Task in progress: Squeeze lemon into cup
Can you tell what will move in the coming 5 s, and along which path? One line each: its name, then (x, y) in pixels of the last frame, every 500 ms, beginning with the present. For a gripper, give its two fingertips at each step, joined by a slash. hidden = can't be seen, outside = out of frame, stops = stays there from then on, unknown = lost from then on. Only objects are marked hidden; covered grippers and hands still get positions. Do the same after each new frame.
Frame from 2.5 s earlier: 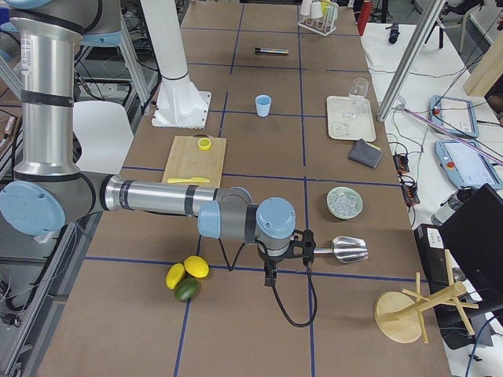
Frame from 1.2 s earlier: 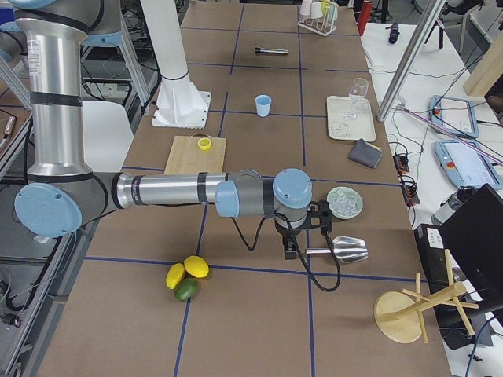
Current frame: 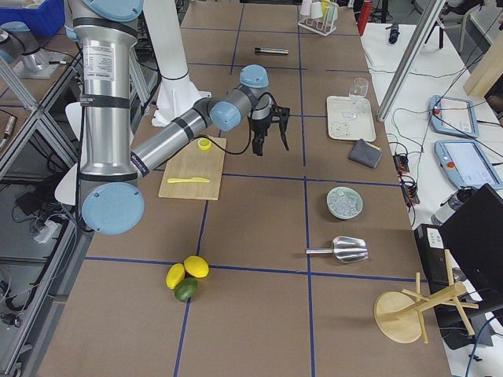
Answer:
robot's right gripper: (259, 133)/(254, 151) (230, 124)/(225, 140) (219, 127)/(214, 141) (214, 129)/(210, 143) (210, 134)/(205, 148) (207, 135)/(202, 148) (205, 136)/(201, 150) (205, 137)/(200, 151) (205, 140)/(202, 149) (206, 139)/(202, 148) (206, 138)/(204, 145)

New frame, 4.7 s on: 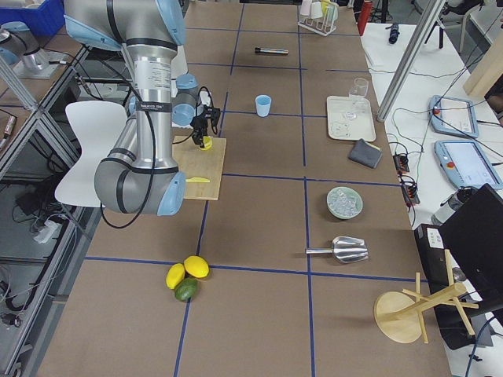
yellow lemon slice: (206, 141) (212, 135) (219, 129) (232, 119) (251, 104) (266, 93) (270, 89) hidden hidden hidden hidden
robot's right gripper: (206, 139)/(203, 147) (207, 137)/(205, 144) (214, 131)/(211, 139) (229, 118)/(226, 125) (253, 101)/(250, 108) (266, 92)/(263, 98) (269, 90)/(266, 96) (266, 94)/(262, 100) (264, 95)/(261, 103) (265, 91)/(259, 102) (265, 87)/(260, 99)

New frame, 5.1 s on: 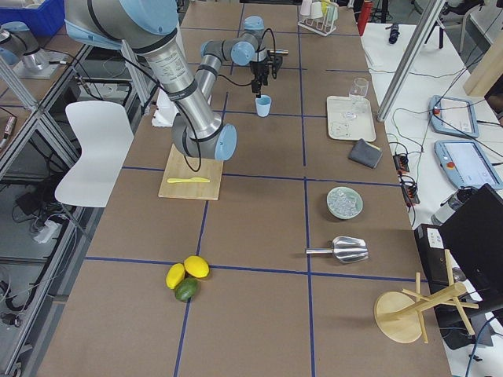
steel muddler with black tip: (271, 51) (271, 51) (271, 51) (271, 51) (271, 51) (271, 51) (271, 49) (272, 47) (279, 42) (302, 33) (307, 35)
robot's left gripper: outside (289, 8)/(288, 15) (281, 28)/(280, 35) (277, 44)/(275, 50) (276, 47)/(274, 54) (276, 46)/(274, 53) (276, 47)/(275, 53) (276, 49)/(276, 52) (281, 40)/(281, 42) (308, 28)/(307, 31) (314, 32)/(313, 35)
robot's right gripper: (266, 89)/(261, 101) (282, 108)/(281, 121) (295, 133)/(298, 147) (299, 147)/(303, 165) (298, 149)/(302, 167) (298, 148)/(302, 166) (298, 148)/(302, 166) (298, 147)/(302, 165) (299, 147)/(303, 165) (299, 146)/(303, 164) (296, 143)/(299, 162)

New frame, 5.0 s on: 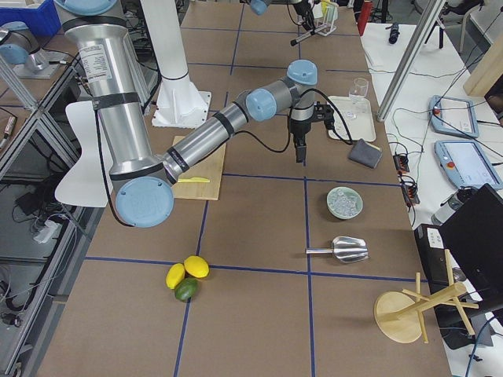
steel muddler with black tip: (308, 35) (301, 44) (294, 53) (292, 51) (280, 60) (272, 71) (270, 78) (269, 85) (266, 89) (266, 87) (267, 82)
robot's left gripper: (313, 31)/(313, 34) (312, 37)/(310, 39) (301, 48)/(299, 49) (295, 43)/(293, 44) (281, 55)/(279, 56) (276, 63)/(273, 66) (274, 69)/(272, 71) (272, 75)/(269, 78) (270, 81)/(267, 83) (270, 82)/(267, 85) (271, 74)/(268, 77)
robot's right gripper: (296, 143)/(299, 161) (293, 150)/(295, 169) (291, 156)/(293, 176) (292, 157)/(293, 176) (290, 155)/(291, 175) (289, 156)/(290, 175) stops

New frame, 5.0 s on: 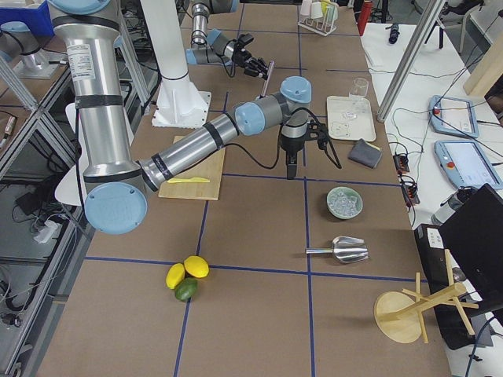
steel muddler with black tip: (266, 84) (273, 63) (285, 57) (291, 51) (293, 46) (287, 43) (276, 42) (272, 44) (273, 48) (274, 52) (274, 55)
robot's left gripper: (270, 76)/(267, 78) (276, 56)/(273, 58) (287, 48)/(283, 50) (302, 46)/(298, 49) (301, 43)/(298, 46) (293, 39)/(291, 42) (280, 42)/(278, 44) (276, 44)/(276, 47) (277, 48)/(277, 51) (279, 52)/(278, 56) (278, 52)/(278, 56)
robot's right gripper: (289, 159)/(290, 178) (290, 177)/(292, 198) (286, 198)/(289, 222) (279, 207)/(284, 232) (281, 212)/(285, 237) (279, 222)/(282, 248) (280, 219)/(283, 246) (283, 216)/(287, 242) stops

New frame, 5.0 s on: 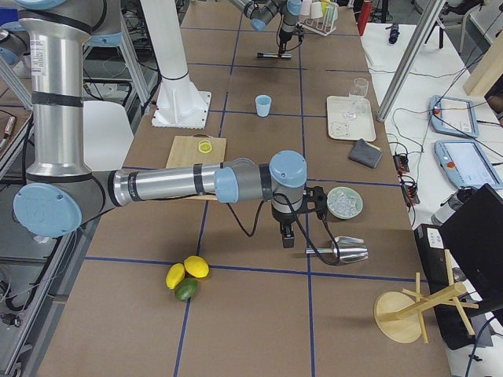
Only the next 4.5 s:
robot's left gripper: (278, 52)/(278, 56) (282, 46)/(281, 56) (300, 25)/(299, 34) outside/(299, 3) outside stops
robot's right gripper: (283, 217)/(286, 243) (283, 217)/(286, 243) (282, 218)/(286, 245) (281, 221)/(284, 248) (280, 225)/(282, 252) (279, 229)/(280, 257) (277, 235)/(277, 263) stops

